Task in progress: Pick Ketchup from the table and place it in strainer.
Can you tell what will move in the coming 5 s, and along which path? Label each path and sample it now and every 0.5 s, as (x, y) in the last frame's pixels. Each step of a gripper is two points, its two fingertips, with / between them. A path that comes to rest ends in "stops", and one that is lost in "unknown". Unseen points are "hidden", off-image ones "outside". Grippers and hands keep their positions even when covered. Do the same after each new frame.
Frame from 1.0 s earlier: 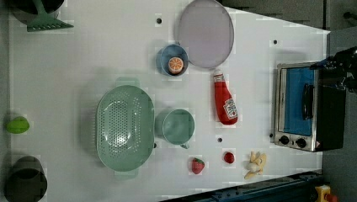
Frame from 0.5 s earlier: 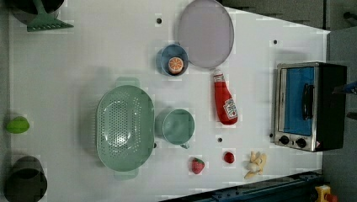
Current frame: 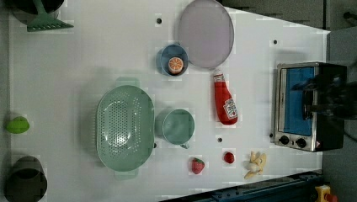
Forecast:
red ketchup bottle: (224, 100) (224, 100) (224, 100) (224, 100) (224, 100) (226, 98) (241, 100) (256, 85) (202, 108) (162, 121) (128, 129)
black robot gripper: (292, 88)/(306, 109) (252, 113)/(256, 111) (240, 108)/(243, 107) (223, 111)/(232, 111) (219, 113)/(232, 112) (224, 109)/(235, 107) (237, 112)/(250, 110) (247, 101)/(265, 101) (192, 127)/(211, 127) (152, 137)/(172, 136) (117, 142)/(138, 141)

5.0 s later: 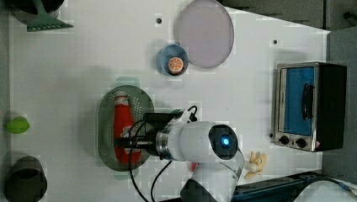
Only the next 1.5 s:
black robot gripper: (114, 143)/(136, 142) (141, 123)/(160, 127) (217, 112)/(243, 131) (290, 88)/(304, 114)

